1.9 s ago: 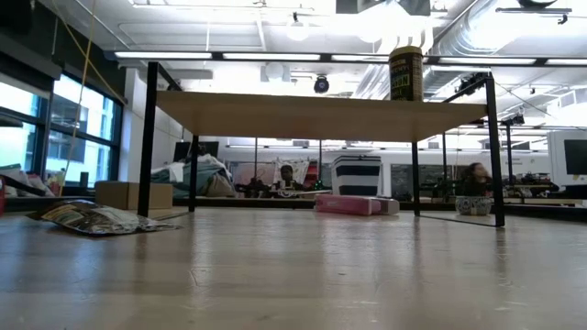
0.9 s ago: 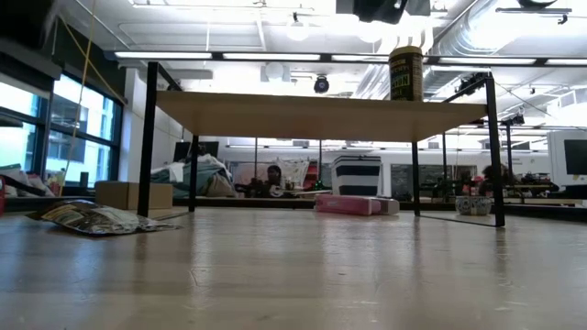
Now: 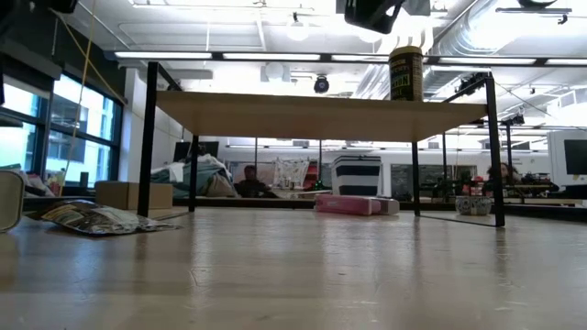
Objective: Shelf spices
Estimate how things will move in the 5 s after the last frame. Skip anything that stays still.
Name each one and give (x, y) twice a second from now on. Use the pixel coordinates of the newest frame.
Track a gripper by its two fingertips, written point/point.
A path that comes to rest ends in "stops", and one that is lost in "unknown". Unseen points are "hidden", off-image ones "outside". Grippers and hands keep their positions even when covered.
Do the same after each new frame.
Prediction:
robot's left gripper: outside (15, 99)/(15, 99) (91, 54)/(91, 54) (141, 21)/(141, 21) (144, 14)/(144, 14) (131, 11)/(131, 11) (123, 6)/(123, 6) (130, 10)/(130, 10) (133, 11)/(133, 11) (139, 14)/(139, 14) (139, 14)/(139, 14)
robot's right gripper: (362, 28)/(362, 28) (391, 15)/(391, 15) outside outside outside outside/(555, 56) outside outside outside outside outside

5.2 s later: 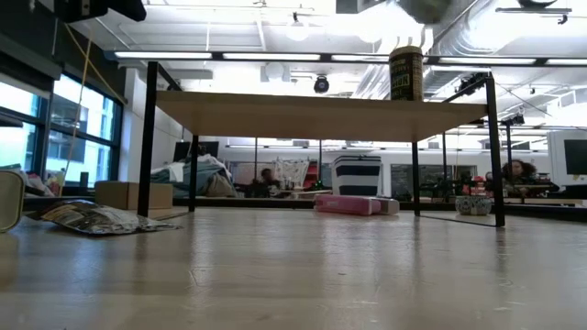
red smoked paprika tin: (6, 201) (6, 201) (6, 201) (6, 201) (6, 201) (6, 201) (6, 201) (6, 201) (6, 201) (46, 205) (87, 210)
green spice jar: (426, 4) (373, 30) (365, 51) (360, 71) (355, 73) stops
robot's left gripper: (144, 17)/(144, 17) (144, 19)/(144, 19) (146, 19)/(146, 19) (145, 20)/(145, 20) (144, 23)/(144, 23) (142, 17)/(142, 17) (36, 8)/outside outside outside outside outside
robot's right gripper: outside (367, 23)/(377, 36) (358, 48)/(369, 59) (353, 54)/(367, 65) (340, 43)/(356, 53) (325, 18)/(339, 31) outside/(334, 12) outside/(363, 5) (366, 8)/(366, 9) (368, 4)/(368, 4) outside

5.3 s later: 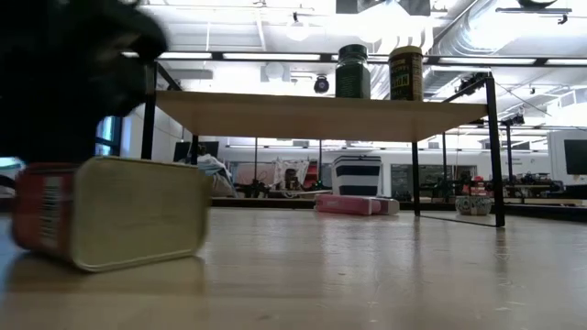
red smoked paprika tin: (112, 213) (132, 214) (148, 214) (148, 214) (148, 214) (148, 214) (148, 214) (148, 214) (152, 213) stops
robot's left gripper: (95, 206)/(95, 206) (78, 119)/(78, 119) outside outside outside outside outside outside (135, 183)/(135, 183) (142, 45)/(142, 45) (26, 74)/(26, 74)
robot's right gripper: outside outside outside outside (186, 8)/(248, 81) (162, 48)/(236, 113) (162, 62)/(238, 141) (230, 79)/(277, 135) (284, 42)/(321, 70) (310, 15)/(339, 53) outside

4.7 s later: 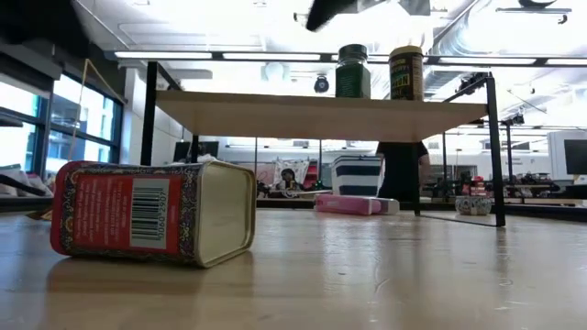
red smoked paprika tin: (154, 213) (154, 213) (154, 213) (154, 213) (154, 213) (154, 213) (150, 213) (143, 214) (137, 215) (177, 214) (215, 178)
robot's left gripper: (88, 55)/(88, 55) (3, 74)/(3, 74) (9, 74)/(9, 74) (27, 79)/(27, 79) outside outside outside outside outside outside outside
robot's right gripper: outside/(313, 32) outside outside (160, 42)/(218, 93) (100, 74)/(174, 127) (116, 138)/(188, 164) (114, 164)/(191, 181) (104, 188)/(188, 200) (111, 206)/(192, 209) (166, 264)/(230, 244) (198, 186)/(244, 190)

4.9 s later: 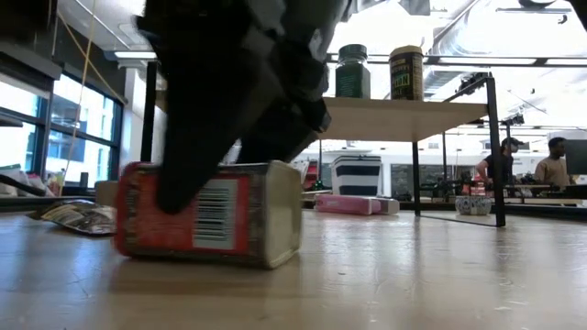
red smoked paprika tin: (209, 214) (237, 37) hidden hidden hidden hidden hidden hidden hidden hidden hidden
robot's right gripper: (189, 222)/(240, 216) outside/(246, 21) outside outside outside outside outside outside outside outside outside

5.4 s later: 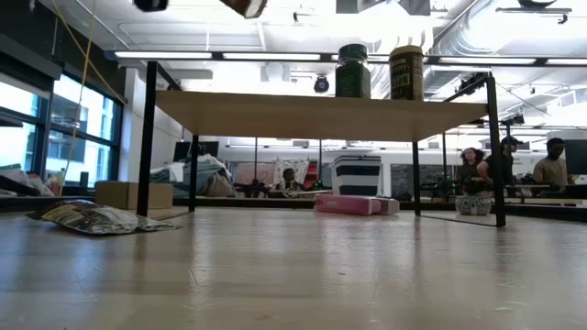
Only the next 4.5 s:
red smoked paprika tin: (243, 2) (233, 36) (223, 71) (225, 72) (226, 72) (241, 72) (261, 71) (280, 71) stops
robot's left gripper: outside (225, 40)/(232, 28) (235, 72)/(240, 62) (242, 53)/(254, 29) (180, 39)/(180, 38) (199, 67)/(199, 67) (251, 64)/(251, 64) (243, 30)/(243, 30) outside (31, 104)/outside

